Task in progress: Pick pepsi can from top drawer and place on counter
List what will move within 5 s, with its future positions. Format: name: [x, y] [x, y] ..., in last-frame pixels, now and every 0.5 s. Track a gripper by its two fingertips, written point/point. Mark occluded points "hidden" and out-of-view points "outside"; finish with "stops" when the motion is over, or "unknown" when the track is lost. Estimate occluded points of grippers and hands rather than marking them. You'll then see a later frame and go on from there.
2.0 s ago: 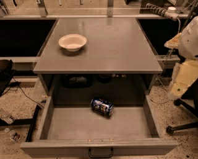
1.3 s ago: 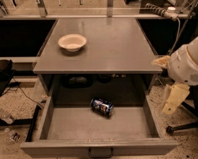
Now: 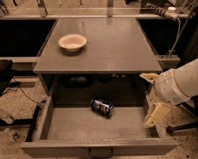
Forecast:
blue pepsi can: [102, 107] [102, 107] [102, 107] [102, 107] [102, 107] [102, 107] [102, 107] [101, 107] [102, 107] [103, 105] [107, 98]
robot gripper: [140, 75]/[146, 127] [132, 78]/[135, 125] [125, 82]/[122, 123] [120, 86]/[112, 122] [116, 90]/[106, 123] [112, 93]/[100, 124] [107, 97]/[97, 123] [106, 99]/[98, 119] [105, 101]/[99, 117] [107, 99]/[101, 115] [110, 92]/[106, 111]

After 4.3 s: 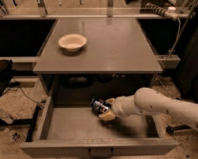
blue pepsi can: [102, 107] [106, 101] [110, 91] [115, 80] [118, 68] [119, 54] [118, 47] [115, 46] [114, 47] stops
robot gripper: [105, 101]/[99, 117] [109, 94]/[105, 112] [114, 84]/[110, 104] [120, 71]/[115, 93] [122, 59]/[118, 81] [124, 47]/[119, 66] [124, 40]/[116, 57] [121, 41]/[113, 56] [120, 42]/[112, 56] [120, 42]/[111, 56] [121, 40]/[110, 59]

